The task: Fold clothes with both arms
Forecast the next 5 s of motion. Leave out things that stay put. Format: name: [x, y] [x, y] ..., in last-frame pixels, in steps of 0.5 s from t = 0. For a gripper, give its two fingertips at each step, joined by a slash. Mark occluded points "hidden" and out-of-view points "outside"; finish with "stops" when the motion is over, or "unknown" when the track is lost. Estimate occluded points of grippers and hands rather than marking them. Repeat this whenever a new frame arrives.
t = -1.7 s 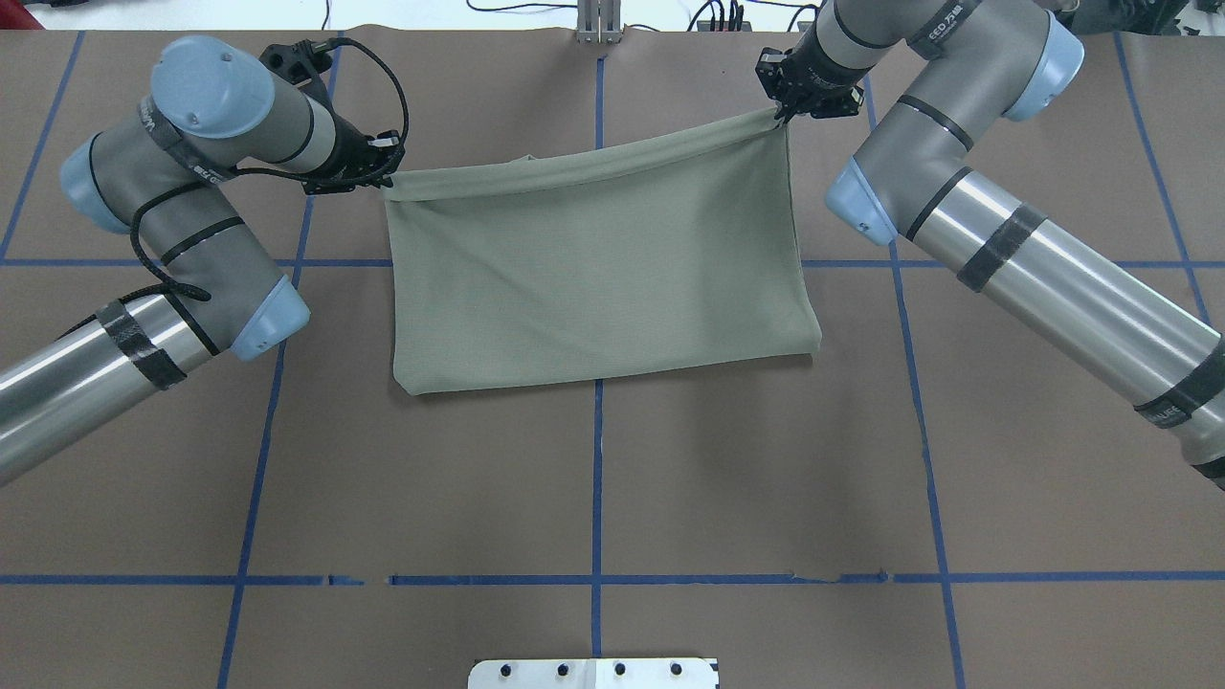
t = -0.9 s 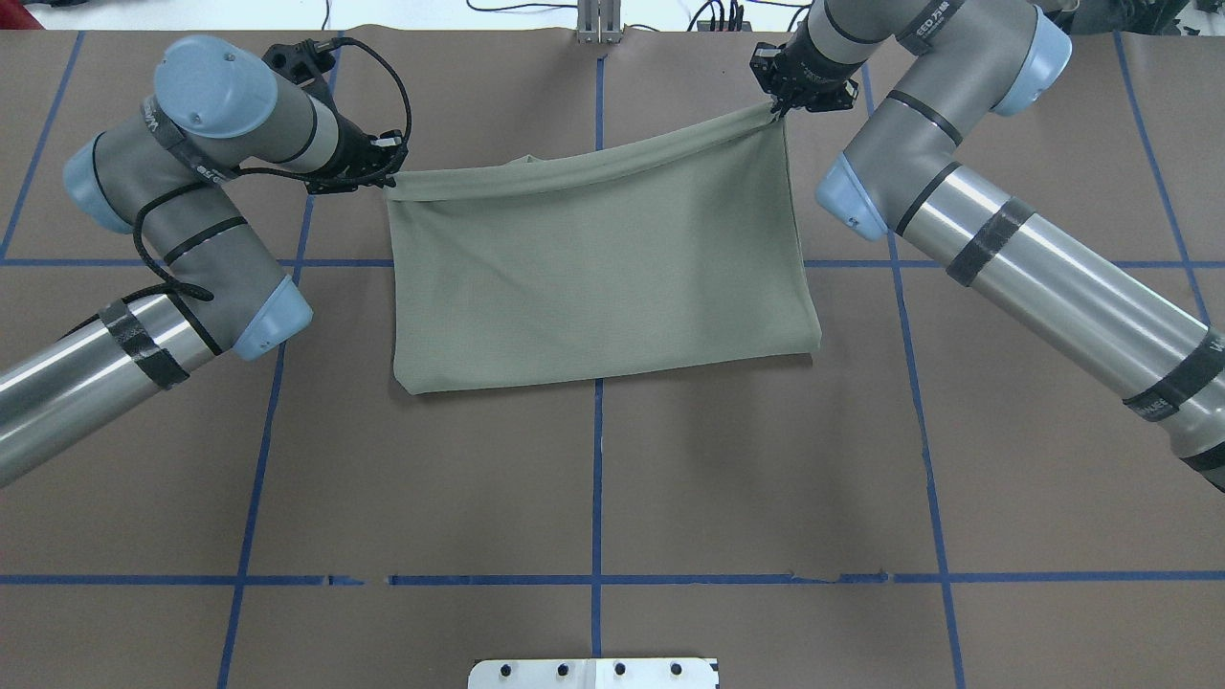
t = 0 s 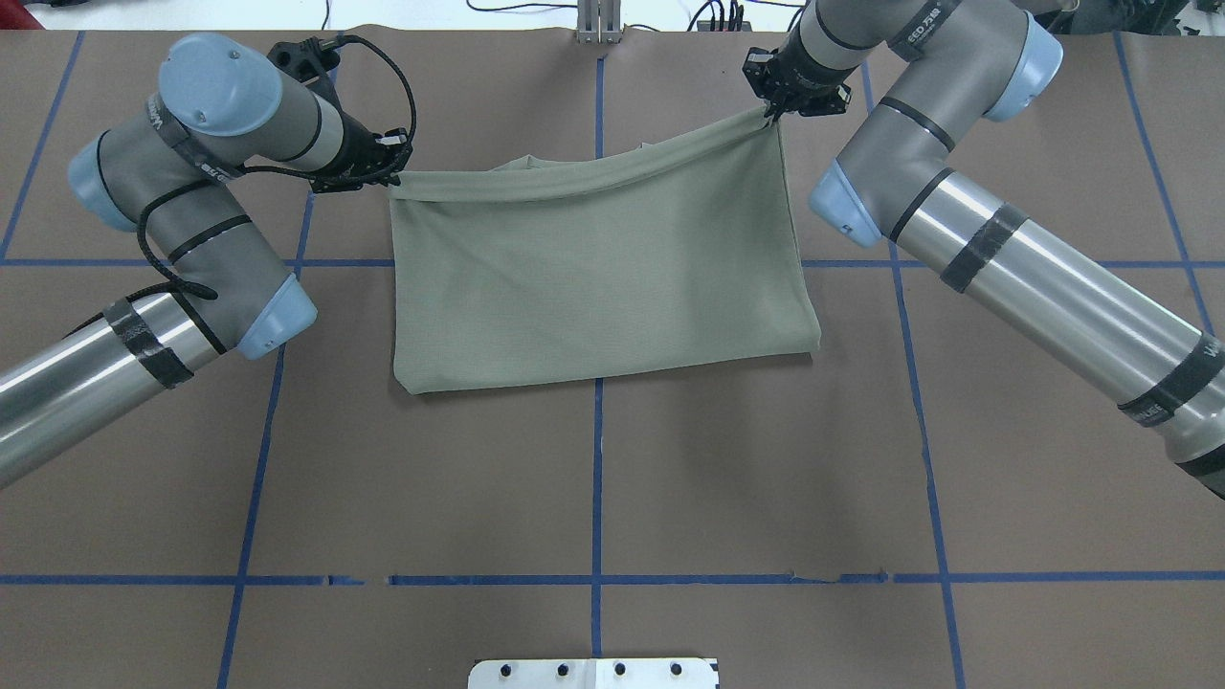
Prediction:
olive green shirt: [603, 262] [602, 266] [601, 268] [601, 268] [601, 268] [601, 268] [601, 268] [650, 298] [709, 344] [785, 430] [800, 457]
robot's left gripper: [394, 181]/[395, 180] [395, 181]/[398, 180] [372, 188]/[417, 170] [366, 189]/[422, 165] [366, 183]/[422, 158] [365, 183]/[422, 159] [367, 183]/[423, 159] [370, 180]/[426, 156] [378, 181]/[433, 155] [393, 192]/[449, 168] [399, 198]/[457, 173]
robot's right gripper: [770, 114]/[771, 114] [748, 128]/[764, 134] [731, 125]/[792, 147] [756, 217]/[819, 236] [773, 298]/[837, 312] [762, 322]/[818, 332] [785, 330]/[792, 332] [812, 346]/[816, 347] [890, 459]/[895, 460] [940, 605]/[945, 605] [931, 658]/[970, 654]

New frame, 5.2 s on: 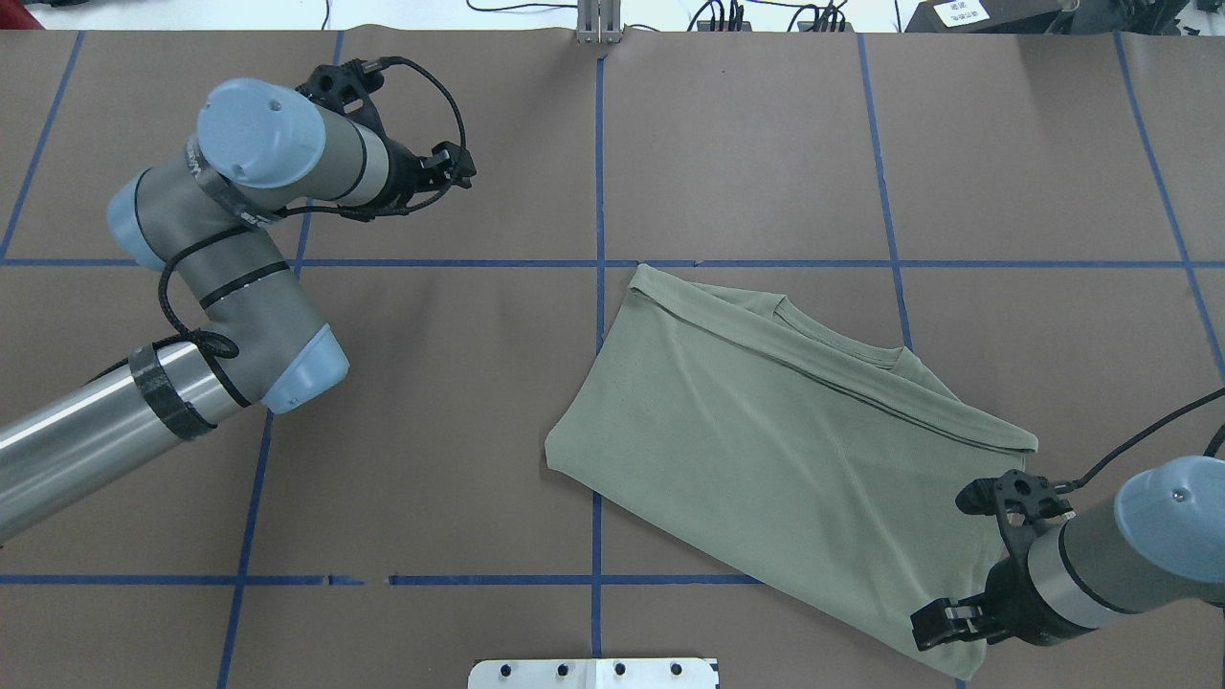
olive green shirt: [800, 457] [800, 457] [800, 457] [800, 457] [800, 457] [800, 457] [776, 443] [748, 426] [666, 387] [634, 340] [610, 293]
robot's left gripper: [408, 208]/[466, 184] [479, 322]/[539, 295] [540, 448]/[596, 409] [549, 479]/[598, 437] [553, 482]/[600, 441] [571, 470]/[588, 455] [573, 437]/[574, 436] [529, 357]/[530, 356] [477, 268]/[478, 267] [481, 186]/[482, 186] [511, 116]/[512, 115]
robot's right gripper: [923, 645]/[977, 639] [899, 519]/[972, 523] [888, 419]/[959, 430] [873, 404]/[944, 416] [872, 403]/[942, 415] [873, 402]/[943, 414] [876, 394]/[946, 407] [879, 382]/[949, 397] [882, 375]/[952, 390] stops

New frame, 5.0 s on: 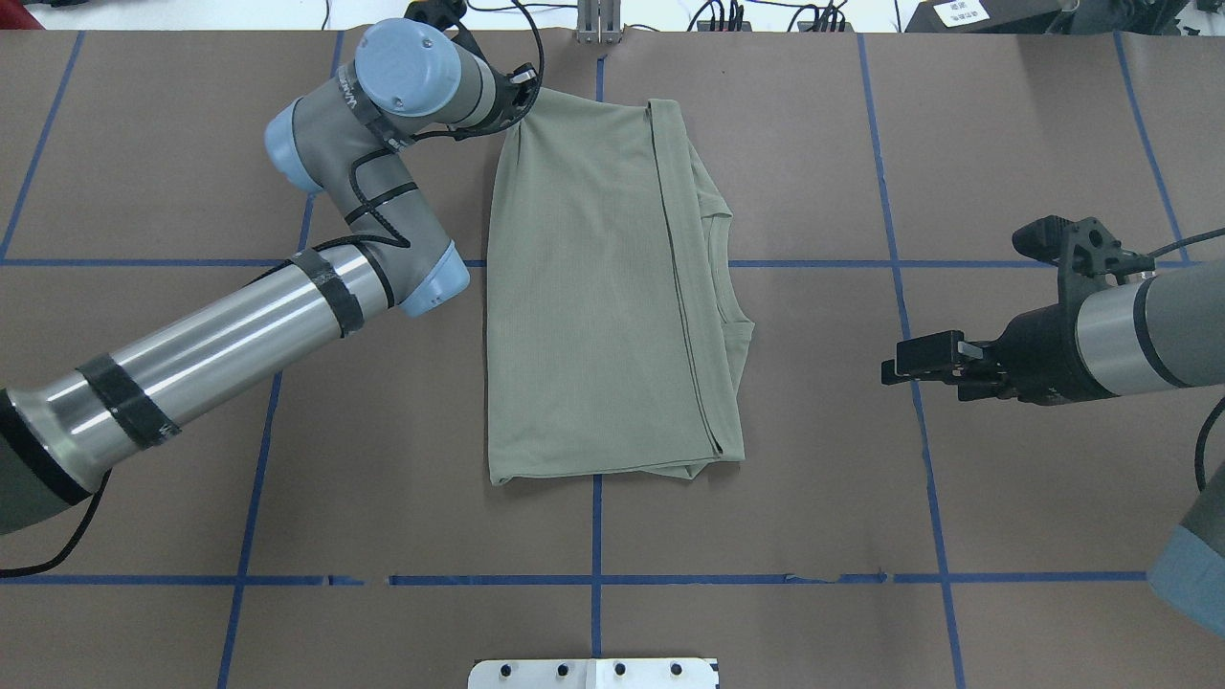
robot's left gripper: [513, 113]/[514, 113] [514, 84]/[526, 78] [496, 90]/[550, 64] [474, 130]/[533, 106] [415, 174]/[477, 154] [384, 199]/[450, 179] [381, 206]/[448, 186] [383, 210]/[449, 190] [384, 210]/[450, 190] [389, 209]/[455, 189] [394, 210]/[460, 189]
robot's right gripper: [884, 374]/[954, 389] [885, 370]/[955, 385] [886, 370]/[956, 385] [844, 373]/[913, 384] [761, 360]/[836, 359] [689, 372]/[761, 358] [674, 390]/[742, 370] [692, 412]/[758, 387] [690, 418]/[756, 392] stops

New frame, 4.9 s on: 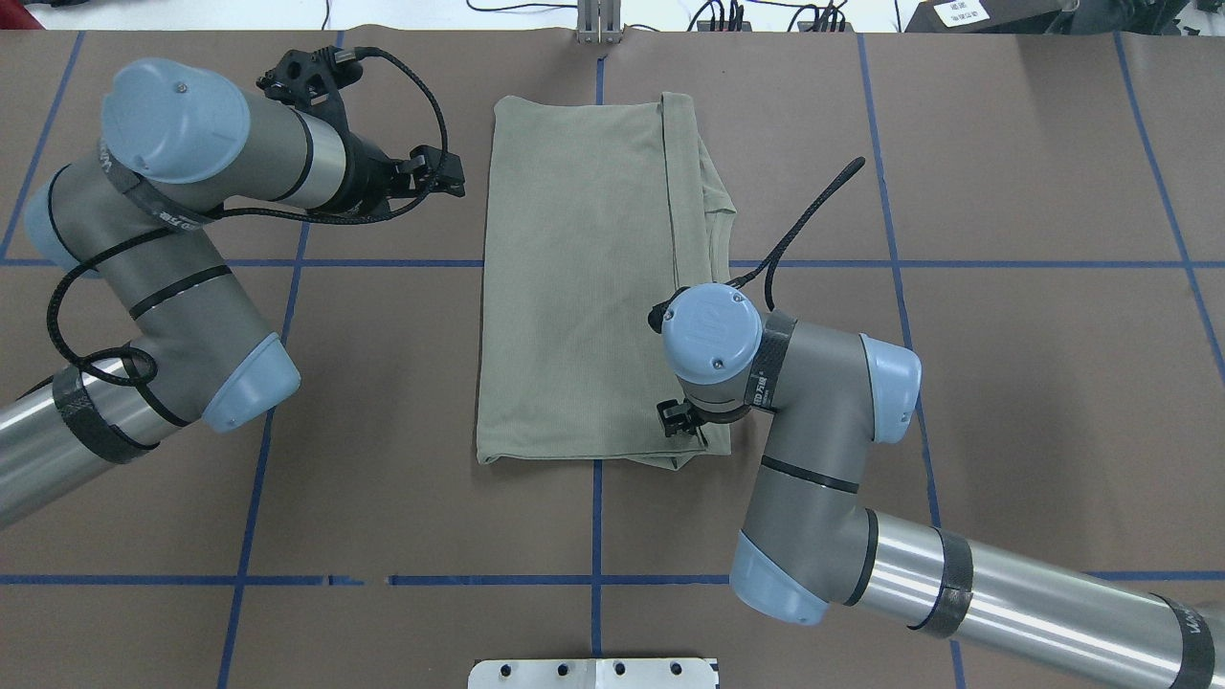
robot's left gripper: [393, 209]/[460, 189] [395, 212]/[462, 191] [404, 223]/[470, 202] [412, 231]/[478, 208] [411, 232]/[477, 210] [407, 234]/[473, 212] [409, 233]/[474, 212] [411, 232]/[477, 210] [413, 231]/[479, 209] stops
robot's right gripper: [693, 425]/[758, 399] [702, 418]/[767, 391] [729, 407]/[794, 381] [772, 401]/[838, 373] [736, 367]/[804, 339] [693, 341]/[757, 314] [697, 329]/[759, 303] [708, 329]/[770, 303] [737, 315]/[799, 288] [783, 299]/[845, 271] [729, 260]/[792, 233]

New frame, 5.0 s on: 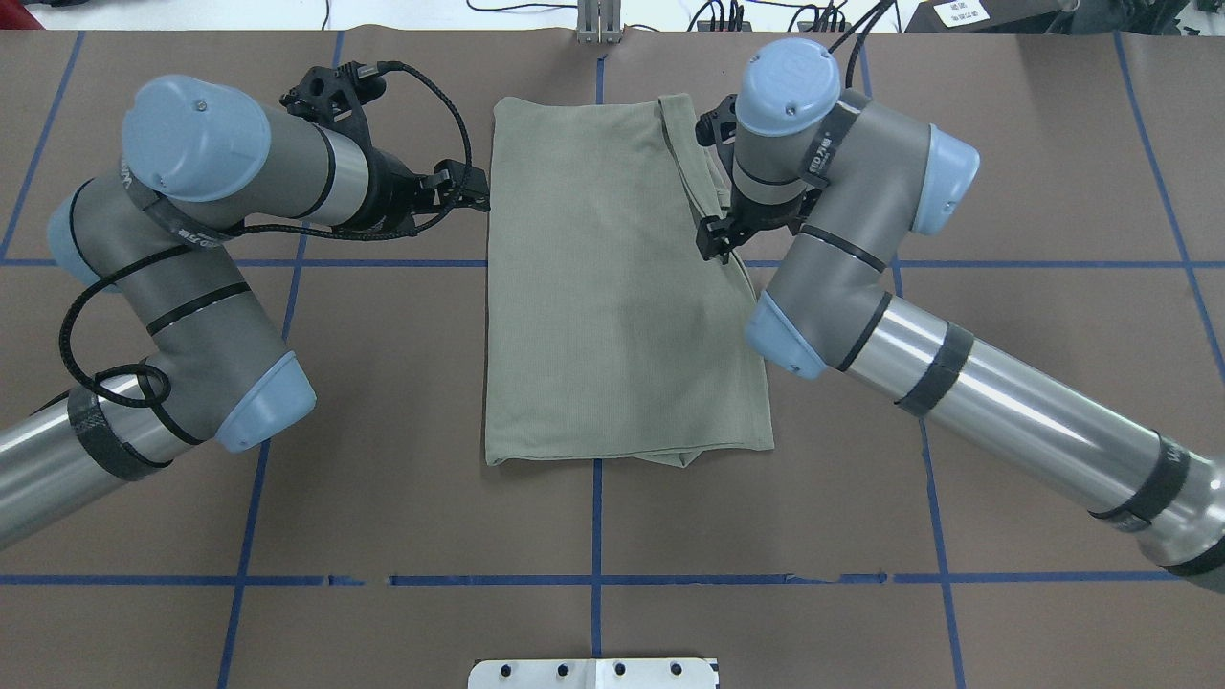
robot's right gripper: [724, 258]/[787, 231] [694, 236]/[754, 211] [695, 231]/[754, 206] [696, 231]/[754, 206] [706, 227]/[764, 202] [717, 220]/[775, 195] [719, 209]/[777, 183] [714, 196]/[772, 171] [706, 181]/[763, 157] [703, 167]/[760, 143] [729, 152]/[787, 128]

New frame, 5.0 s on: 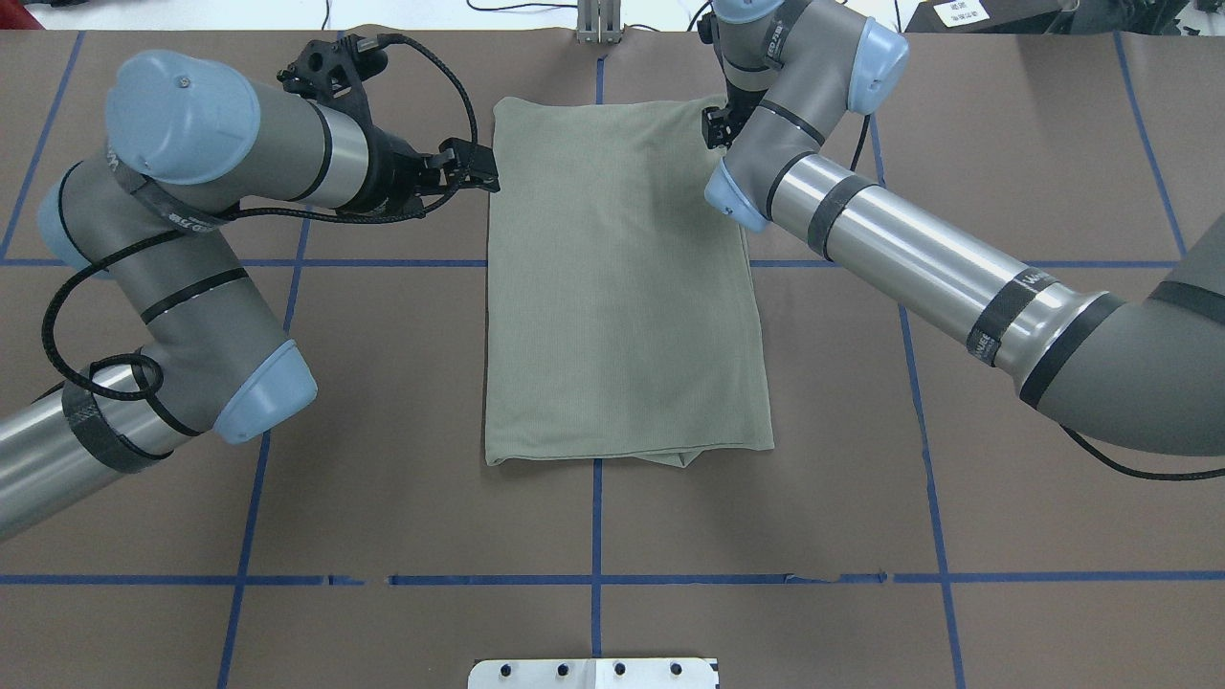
robot's left gripper: [426, 207]/[494, 183] [429, 210]/[497, 186] [446, 290]/[511, 257] [476, 410]/[535, 366] [464, 455]/[524, 411] [471, 463]/[529, 422] [484, 458]/[533, 424] [498, 450]/[524, 432] [504, 446]/[516, 438] stops
robot's right gripper: [730, 151]/[788, 127] [728, 125]/[788, 102] [729, 151]/[792, 132] [729, 225]/[794, 211] [718, 268]/[784, 256] [720, 272]/[786, 261] [723, 272]/[788, 260] [724, 273]/[790, 261] [725, 272]/[790, 261] [706, 297]/[772, 291] [680, 362]/[748, 377]

